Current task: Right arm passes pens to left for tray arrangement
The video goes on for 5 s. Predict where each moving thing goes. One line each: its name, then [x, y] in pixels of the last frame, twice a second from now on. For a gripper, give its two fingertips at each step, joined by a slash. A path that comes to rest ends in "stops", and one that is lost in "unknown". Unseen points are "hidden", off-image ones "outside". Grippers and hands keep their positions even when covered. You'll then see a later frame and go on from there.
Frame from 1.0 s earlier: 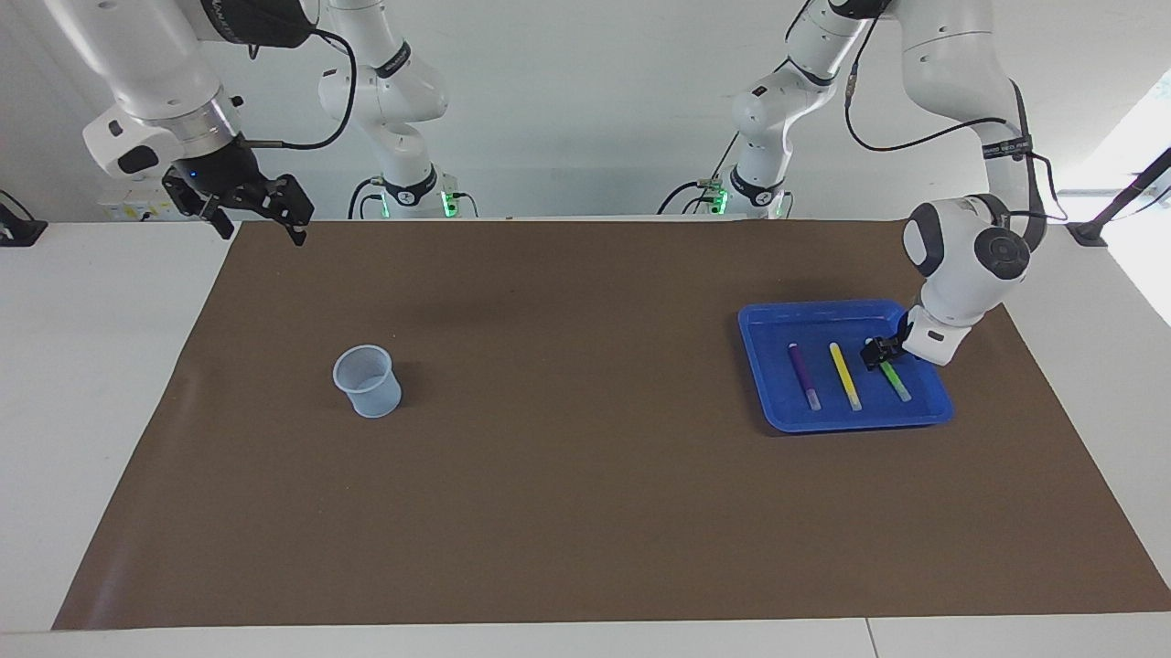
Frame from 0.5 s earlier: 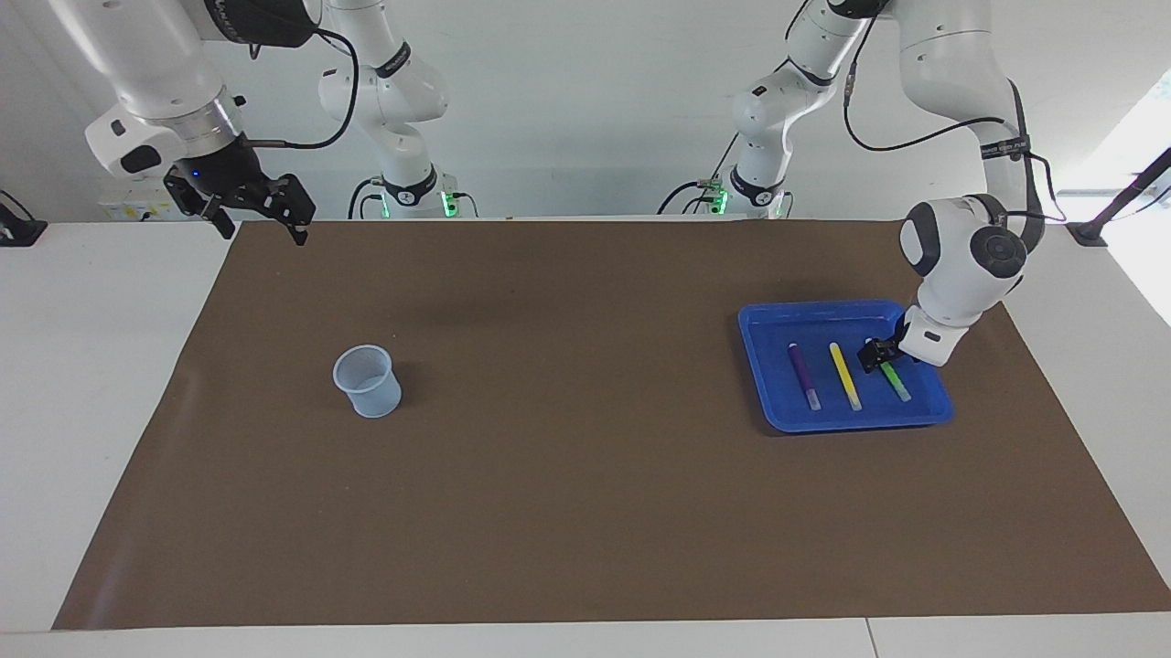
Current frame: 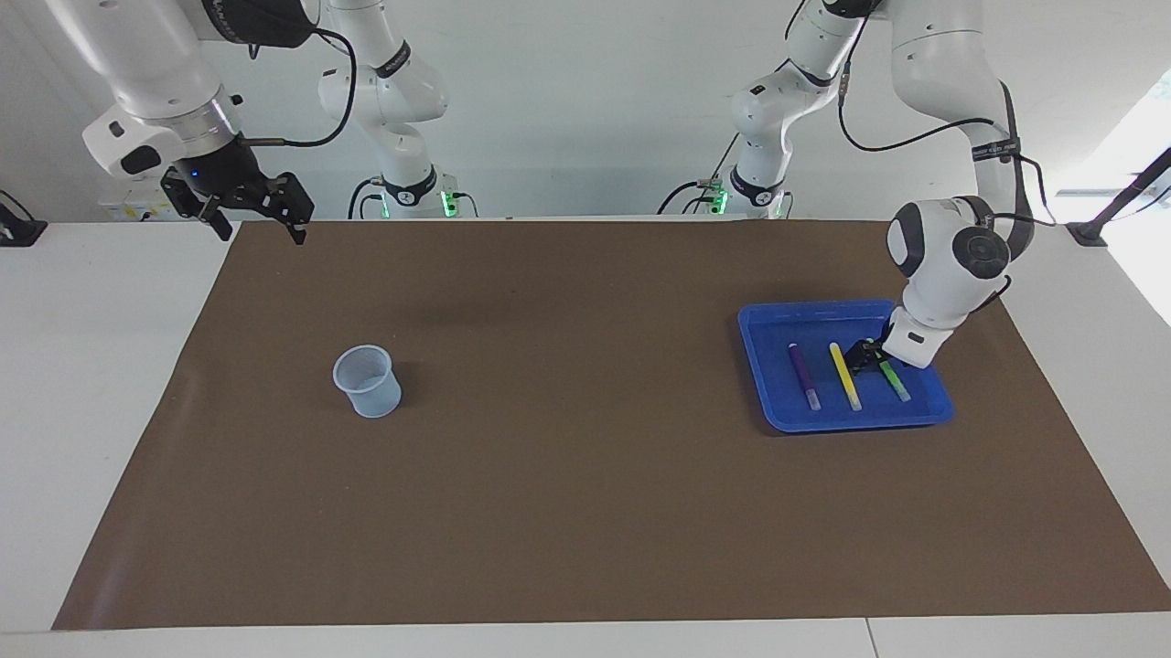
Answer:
robot's left gripper: [860, 373]/[907, 363] [846, 322]/[897, 311] [854, 215]/[914, 207] [845, 237]/[903, 231] [838, 232]/[896, 227] stops

